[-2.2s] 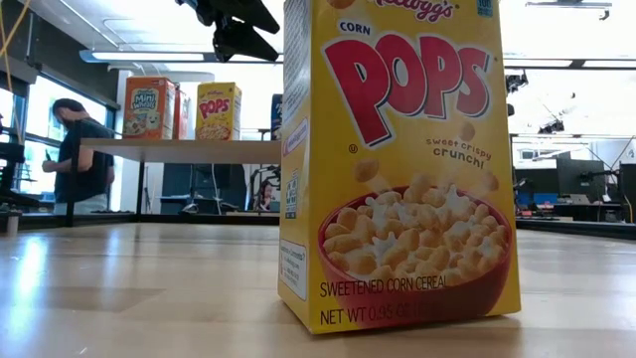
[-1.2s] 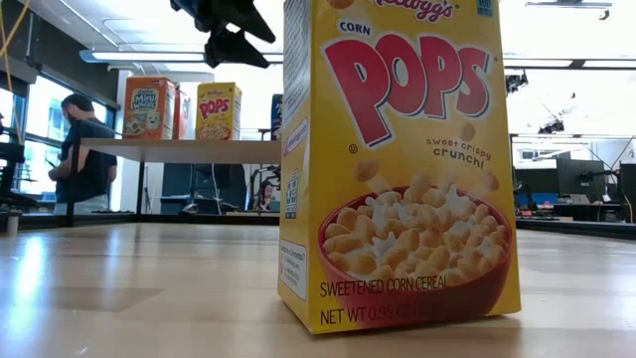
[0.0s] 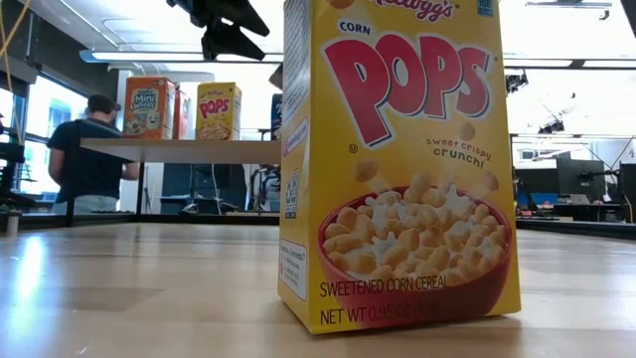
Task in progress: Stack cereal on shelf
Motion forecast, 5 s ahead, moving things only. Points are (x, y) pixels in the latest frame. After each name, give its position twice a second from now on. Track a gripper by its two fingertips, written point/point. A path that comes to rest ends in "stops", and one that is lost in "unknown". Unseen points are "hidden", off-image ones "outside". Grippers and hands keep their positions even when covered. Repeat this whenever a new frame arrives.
blue Frosted Flakes box: (314, 72) (305, 77) (303, 53) (303, 64) (306, 110) (309, 118) (321, 115) (306, 103) (266, 72) (259, 67) (253, 66)
robot's left gripper: (264, 57)/(267, 37) (264, 57)/(267, 37) (263, 57)/(268, 36) (264, 56)/(268, 35) (264, 57)/(268, 36) (259, 64)/(263, 44) (256, 74)/(264, 53) (254, 64)/(255, 36) (265, 45)/(262, 13) (274, 32)/outside (282, 49)/(280, 19)
robot's right gripper: (330, 65)/(330, 68) (318, 77)/(319, 77) (320, 57)/(321, 60) (325, 58)/(325, 65) (330, 105)/(328, 112) (331, 104)/(328, 112) (341, 106)/(339, 115) (333, 91)/(331, 101) (302, 59)/(301, 71) (299, 56)/(300, 70) (291, 53)/(293, 67)

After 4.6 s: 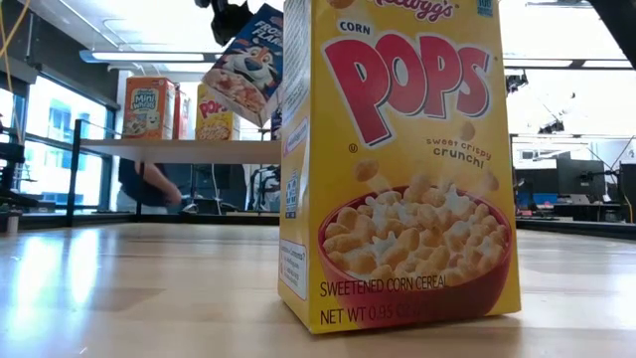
blue Frosted Flakes box: (257, 66) (252, 67) (252, 67) (252, 68) (252, 68) (252, 69) (253, 70) (261, 69) (284, 61) (295, 74) (296, 89)
robot's left gripper: (276, 35)/(274, 1) (283, 47)/(281, 18) (283, 43)/(282, 19) (282, 38)/(280, 19) (282, 38)/(280, 19) (282, 38)/(279, 18) (282, 38)/(279, 18) (285, 38)/(283, 21) (297, 28)/(298, 14) (300, 37)/(304, 26) (294, 59)/(298, 50)
robot's right gripper: (295, 55)/(296, 68) (291, 53)/(293, 67) (291, 53)/(292, 67) (291, 54)/(293, 68) (291, 55)/(293, 68) (292, 55)/(292, 68) (296, 59)/(297, 75) (307, 18)/(307, 40) outside outside outside/(389, 6)

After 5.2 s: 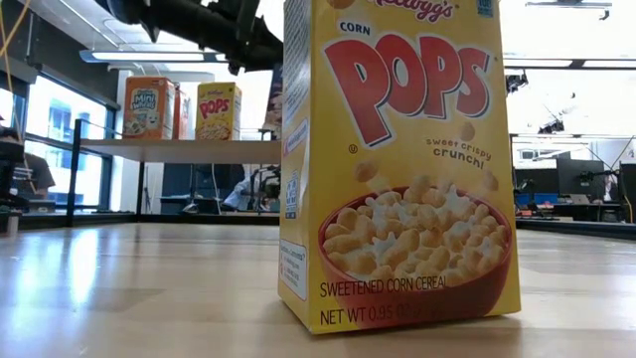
blue Frosted Flakes box: (295, 93) (294, 97) (293, 99) (292, 99) (292, 99) (292, 104) stops
robot's left gripper: (289, 64)/(294, 56) (285, 66)/(290, 59) (283, 68)/(288, 61) (283, 68)/(288, 61) (283, 68)/(288, 61) (284, 75)/(290, 70) (285, 80)/(291, 75) (285, 80)/(291, 74) (285, 81)/(291, 76) (282, 86)/(290, 80) (277, 75)/(286, 69)
robot's right gripper: outside/(397, 19) (429, 20)/(425, 40) (467, 56)/(458, 74) (490, 78)/(480, 97) (493, 102)/(483, 123) stops

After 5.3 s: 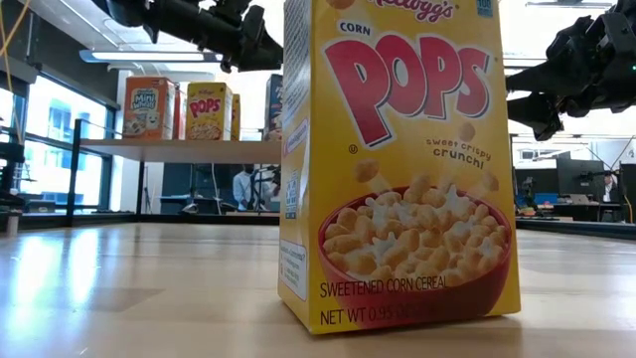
robot's left gripper: (281, 65)/(290, 58) (281, 41)/(289, 31) (286, 84)/(297, 80) (279, 114)/(291, 113) (286, 110)/(299, 107) (293, 119)/(306, 117) (292, 123)/(305, 121) (279, 102)/(290, 98) (235, 61)/(240, 58) (214, 36)/(216, 39) (212, 63)/(212, 68)

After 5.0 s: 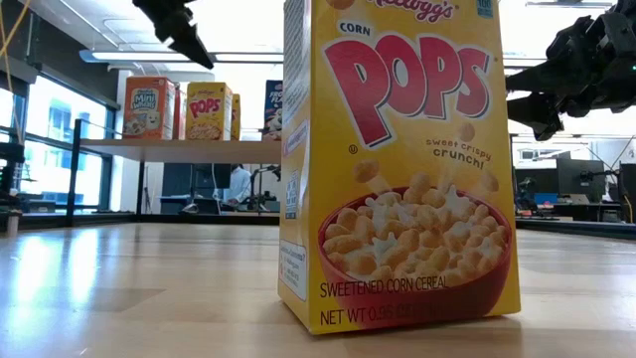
robot's left gripper: (212, 63)/(212, 68) (214, 82)/(213, 87) (215, 91)/(214, 97) (214, 92)/(214, 97) (218, 90)/(217, 95) (221, 91)/(220, 96) (219, 89)/(219, 94) (213, 68)/(215, 74) (209, 41)/(214, 40) (227, 36)/(231, 24) (252, 35)/(254, 15)

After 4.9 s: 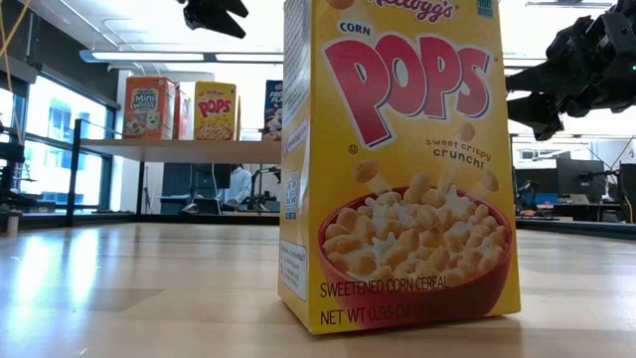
robot's left gripper: (245, 36)/(247, 18) (276, 31)/(278, 8) (300, 27)/(305, 0) (303, 26)/outside (303, 26)/outside (303, 26)/outside (303, 26)/outside (303, 25)/(307, 0) (304, 26)/(309, 1) stops
robot's right gripper: (495, 101)/(484, 123) (495, 101)/(484, 123) (496, 98)/(484, 121) (521, 35)/(496, 67) (543, 20)/(523, 57) outside/(559, 43) outside outside outside outside outside

